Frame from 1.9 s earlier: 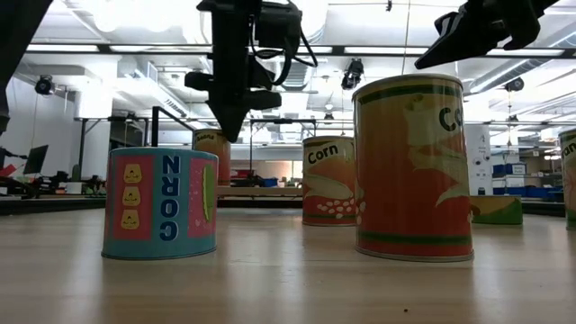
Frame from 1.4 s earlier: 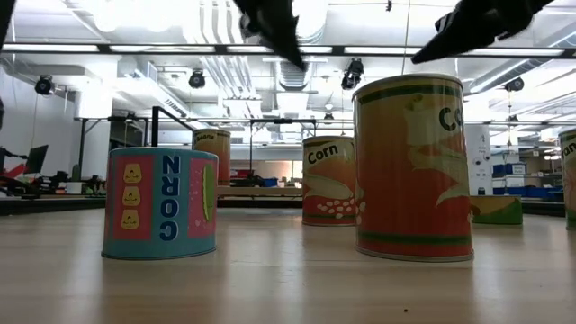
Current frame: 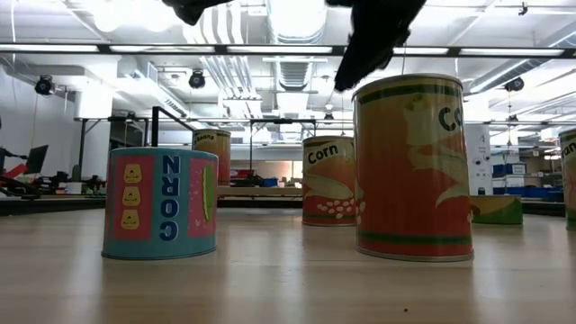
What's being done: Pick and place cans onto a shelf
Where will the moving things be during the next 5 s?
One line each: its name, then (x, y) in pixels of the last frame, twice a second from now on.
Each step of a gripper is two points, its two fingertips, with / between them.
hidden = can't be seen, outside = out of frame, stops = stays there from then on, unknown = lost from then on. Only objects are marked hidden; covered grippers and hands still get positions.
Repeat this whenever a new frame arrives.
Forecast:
orange corn can: (328, 181) (328, 181) (328, 181) (308, 144) (283, 122) (272, 141) (268, 149) (263, 157) (258, 162) (247, 162) (235, 162)
robot's right gripper: (330, 85)/(329, 91) (324, 139)/(326, 141) (327, 172)/(325, 169) (295, 117)/(299, 122) (281, 103)/(289, 107) (270, 134)/(278, 134) (262, 148)/(270, 146) (286, 115)/(290, 117) (279, 150)/(279, 149) (270, 145)/(270, 145) (260, 147)/(260, 147)

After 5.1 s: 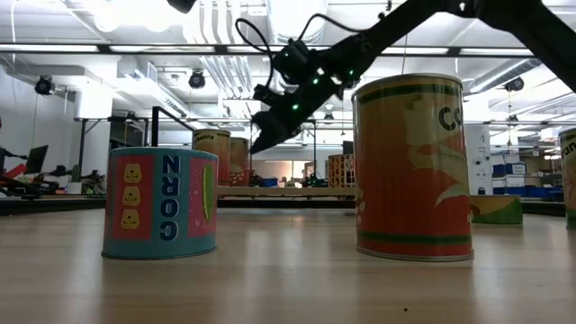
orange corn can: (233, 162) (228, 162) (222, 162) (221, 162) (221, 162) (219, 162) (214, 162) stops
yellow banana can: (212, 157) (212, 157) (212, 157) (204, 157) stops
robot's right gripper: (252, 146)/(252, 146) (245, 136)/(245, 136) (247, 136)/(247, 136) (234, 145)/(234, 145) (241, 142)/(241, 142) (239, 149)/(239, 149) (234, 140)/(234, 140) (231, 142)/(231, 142) (244, 105)/(244, 105) (281, 42)/(281, 42) (403, 119)/(403, 119)

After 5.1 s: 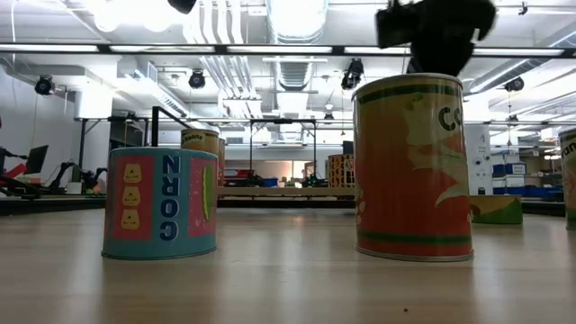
green pears can: hidden hidden hidden hidden hidden hidden (284, 128) (257, 148) (257, 157) stops
robot's right gripper: (412, 122)/(412, 122) (429, 109)/(427, 111) (435, 124)/(420, 132) (440, 140)/(422, 146) (435, 171)/(422, 171) (370, 109)/(373, 124) (260, 116)/(279, 123) (250, 146)/(271, 147) (249, 148)/(271, 149) (257, 119)/(278, 123) (294, 80)/(306, 88)

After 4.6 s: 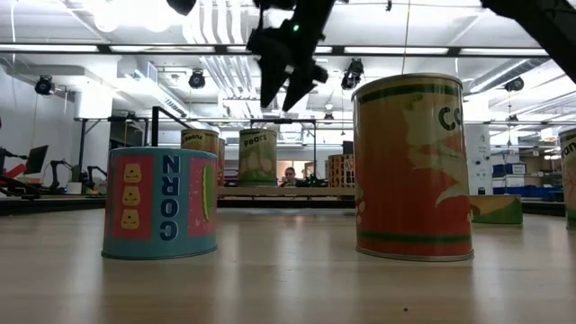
orange corn can: (412, 167) (412, 167) (412, 167) (412, 167) (409, 167) (389, 163) (353, 104) (293, 79) (282, 106) (271, 132) (269, 152)
robot's right gripper: (262, 109)/(281, 113) (309, 77)/(317, 86) (391, 47)/(371, 79) (493, 131)/(443, 163) (460, 141)/(398, 169) (413, 124)/(361, 155) (360, 70)/(338, 108) (289, 58)/(295, 72) (282, 72)/(294, 76) (269, 118)/(279, 122) (266, 136)/(276, 140)

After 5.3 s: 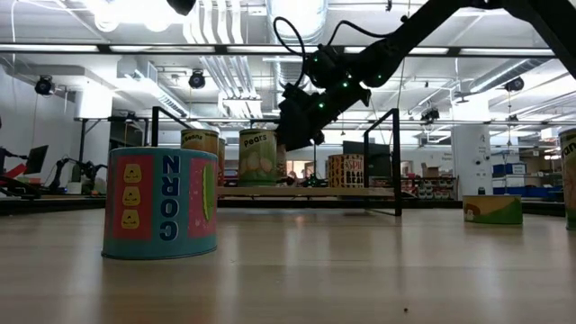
robot's right gripper: (268, 142)/(277, 144) (271, 147)/(280, 150) (274, 152)/(284, 155) (284, 133)/(294, 138) (304, 154)/(307, 153) (290, 154)/(290, 154) (277, 144)/(277, 144) (280, 129)/(280, 129) (304, 78)/(304, 78) (375, 80)/(375, 80) (511, 104)/(511, 104)

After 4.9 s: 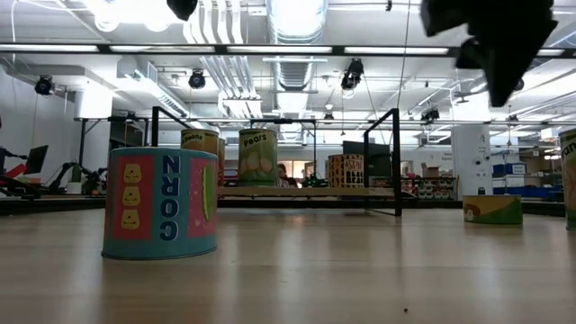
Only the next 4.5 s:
tall yellow-green can: (574, 179) (574, 179) (574, 179) (572, 177) (574, 179) (574, 179) (574, 179) (574, 166) (493, 73) (363, 25)
robot's right gripper: (490, 112)/(490, 112) outside outside outside outside outside outside outside (482, 41)/(506, 74) outside/(379, 30)

